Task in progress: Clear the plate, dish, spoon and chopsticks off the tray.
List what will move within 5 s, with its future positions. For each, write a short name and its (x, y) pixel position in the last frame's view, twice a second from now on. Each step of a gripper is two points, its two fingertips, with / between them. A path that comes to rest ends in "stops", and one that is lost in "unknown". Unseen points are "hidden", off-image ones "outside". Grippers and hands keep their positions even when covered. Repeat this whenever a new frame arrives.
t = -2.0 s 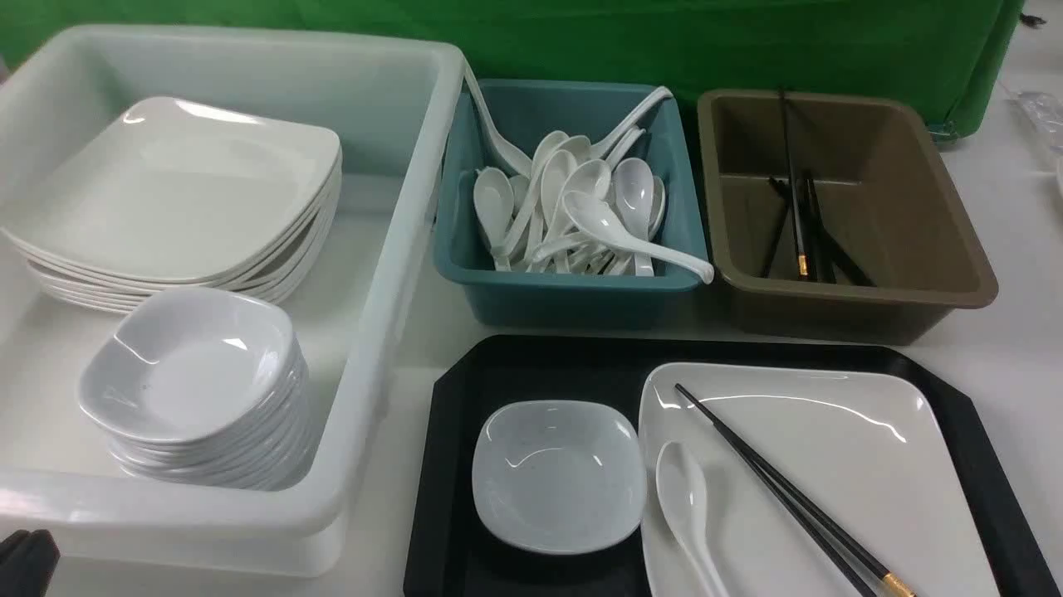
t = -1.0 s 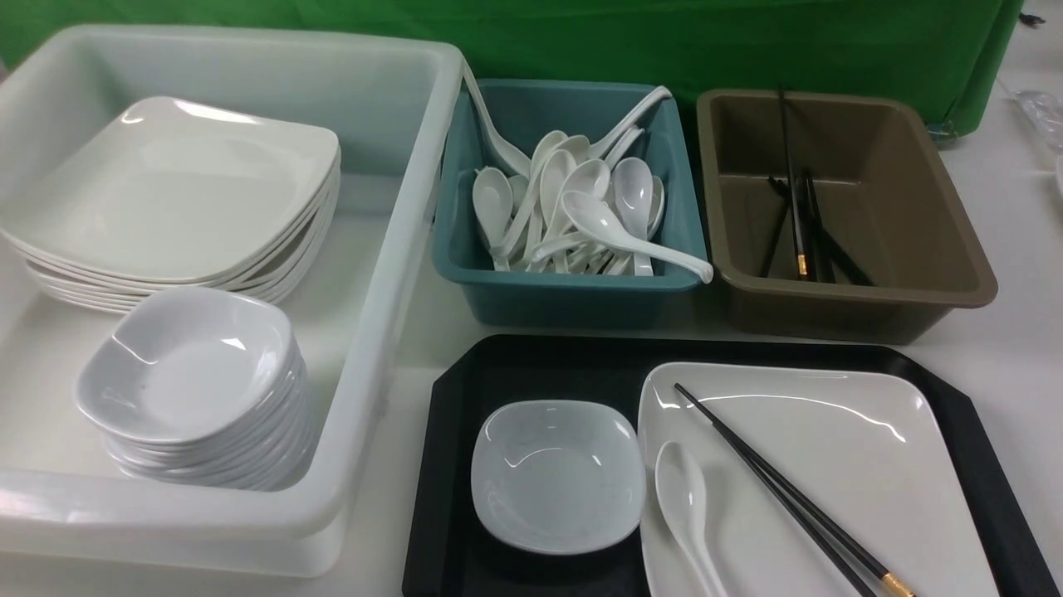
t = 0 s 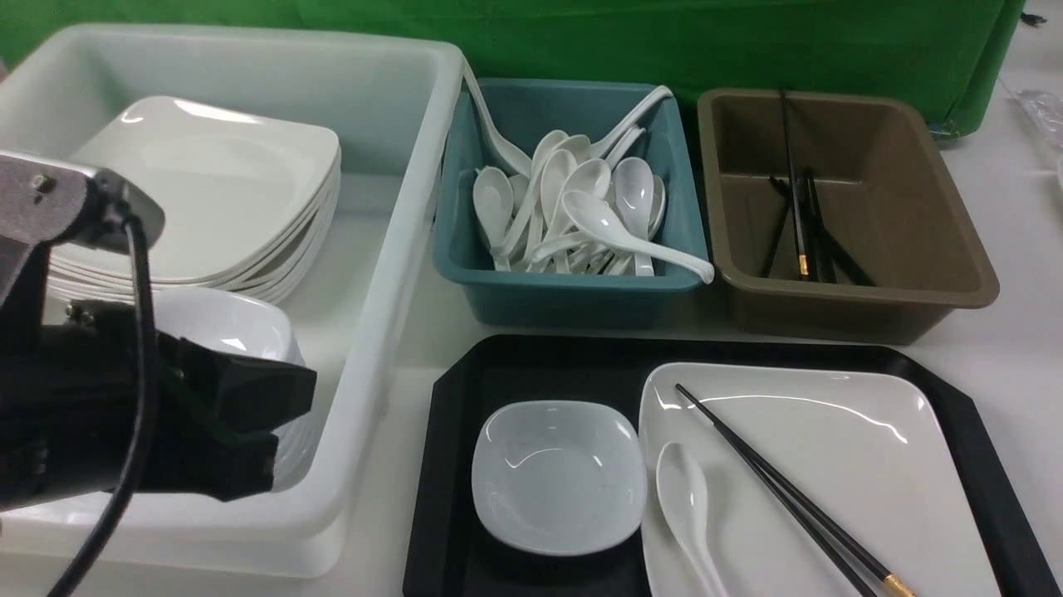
pair of black chopsticks: (804, 504) (804, 504) (804, 504) (804, 503) (806, 499) (820, 423) (844, 239) (834, 142) (781, 229) stops
robot's left gripper: (294, 389)/(297, 390) (332, 392)/(335, 394) (322, 431)/(324, 434) (319, 423)/(320, 426) (319, 427)/(321, 430) (304, 373)/(306, 376) (272, 285)/(275, 288) (273, 287)/(276, 289) (280, 300)/(282, 303) (303, 360)/(306, 363) (308, 367)/(310, 370)
robot's right gripper: outside (1013, 551)/(1043, 540) (856, 560)/(915, 522) (817, 580)/(873, 540) (849, 568)/(856, 561) (884, 517)/(891, 509) (836, 259)/(845, 257) (821, 154)/(831, 156) (852, 128)/(880, 130) (827, 502)/(864, 486) (685, 591)/(736, 570)

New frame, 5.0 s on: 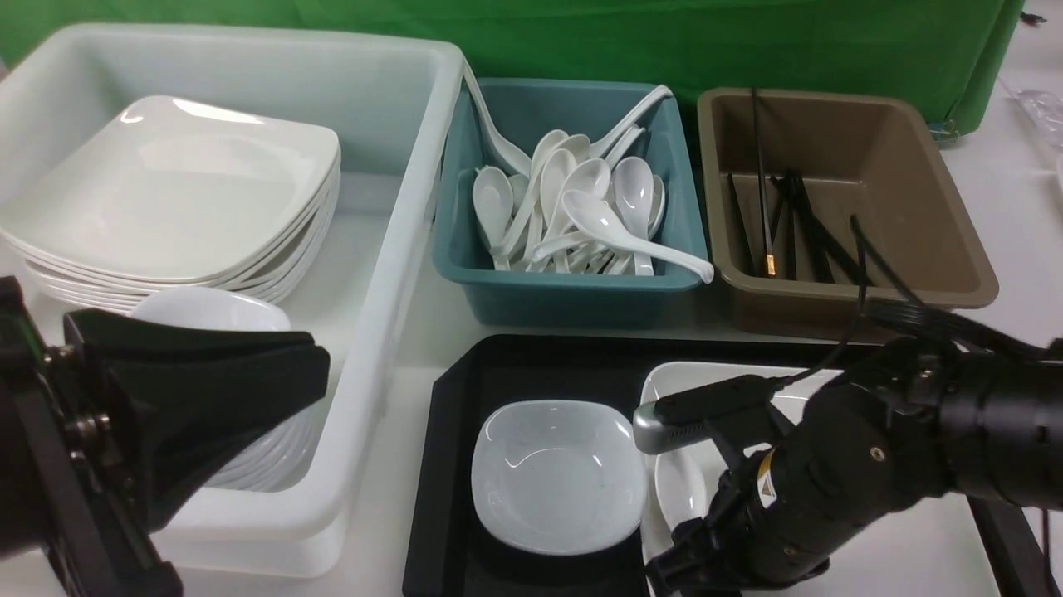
white soup spoon: (689, 519) (670, 361) (640, 232) (581, 223) (578, 237) stops
large white square plate: (811, 494) (811, 494) (811, 494) (811, 494) (811, 494) (811, 494) (811, 494) (811, 493) (811, 484) (777, 444) (731, 395)
robot's left gripper: (308, 367)/(310, 370) (313, 378)/(315, 381) (300, 342)/(302, 344) (291, 353)/(293, 356) (284, 356)/(286, 359) (284, 357)/(286, 360) (284, 357)/(286, 360) (286, 364)/(288, 366) (291, 378)/(293, 380) (292, 383)/(294, 385) (13, 353)/(16, 355)
robot's right gripper: (685, 591)/(736, 570) (711, 584)/(732, 572) (617, 141)/(640, 137) (642, 171)/(686, 158) outside/(727, 568) outside/(689, 585) outside/(691, 586) outside/(695, 586) outside (796, 543)/(803, 533) (545, 240)/(551, 226)

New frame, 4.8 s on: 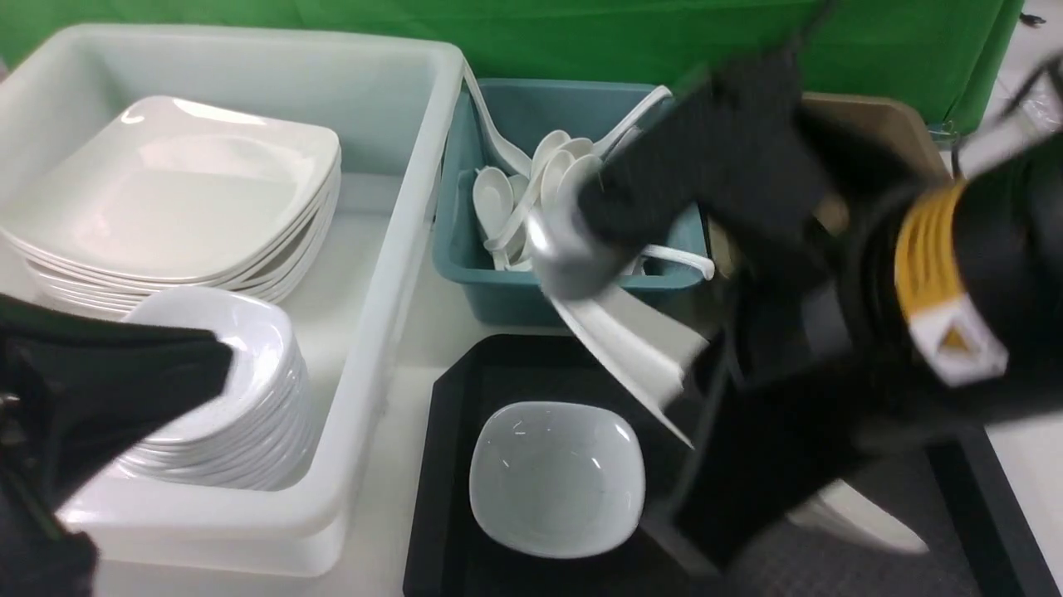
large white square plate: (731, 395) hidden hidden (176, 186) stops
small white dish: (556, 479) (556, 479) (556, 479) (556, 479) (556, 479) (556, 479) (556, 479) (556, 479) (549, 459) (448, 387) (284, 310)
robot's left gripper: (210, 363)/(213, 365) outside outside outside outside outside (363, 456)/(365, 458) (623, 543)/(640, 566) (587, 500)/(621, 550) (679, 505)/(681, 508) (228, 363)/(230, 367)
robot's right gripper: (681, 416)/(689, 405) (211, 125)/(209, 110) (211, 259)/(207, 250) (243, 268)/(241, 260) (228, 261)/(226, 192) (371, 101)/(391, 53) (829, 169)/(832, 166) outside outside outside (1061, 423)/outside

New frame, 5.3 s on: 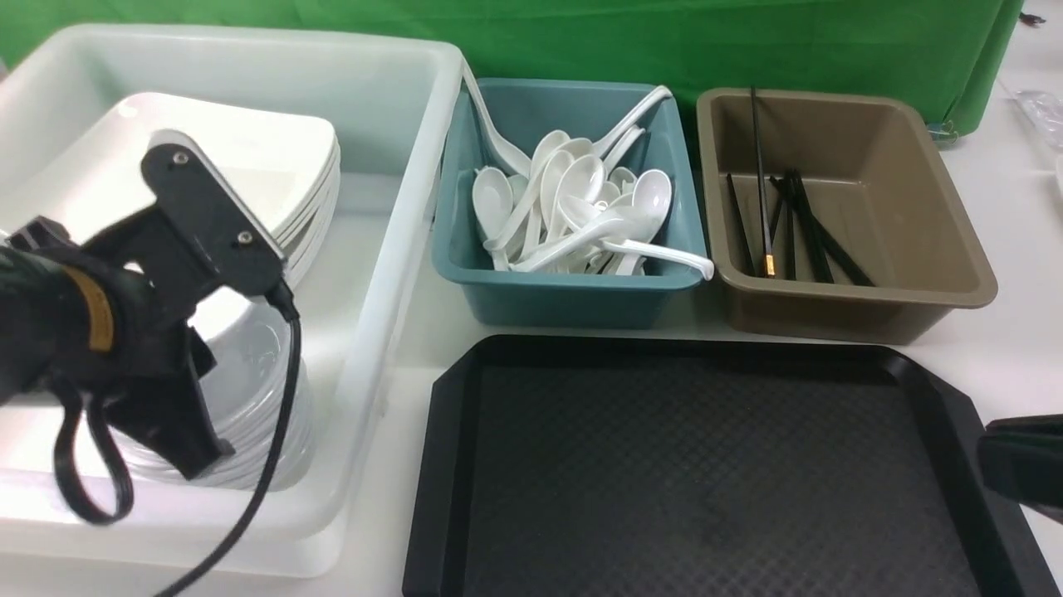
small white dish: (189, 335) (186, 360) stops
robot's left gripper: (193, 355)/(195, 358) (198, 362)/(249, 419) (193, 364)/(195, 366) (183, 398)/(185, 399) (176, 398)/(178, 399) (176, 398)/(178, 400) (175, 398)/(178, 400) (82, 372)/(85, 373) (31, 543)/(34, 543) stops
robot's right gripper: (987, 451)/(996, 441) (979, 458)/(988, 448) (984, 478)/(998, 465) (982, 479)/(999, 461) outside outside outside outside outside stops

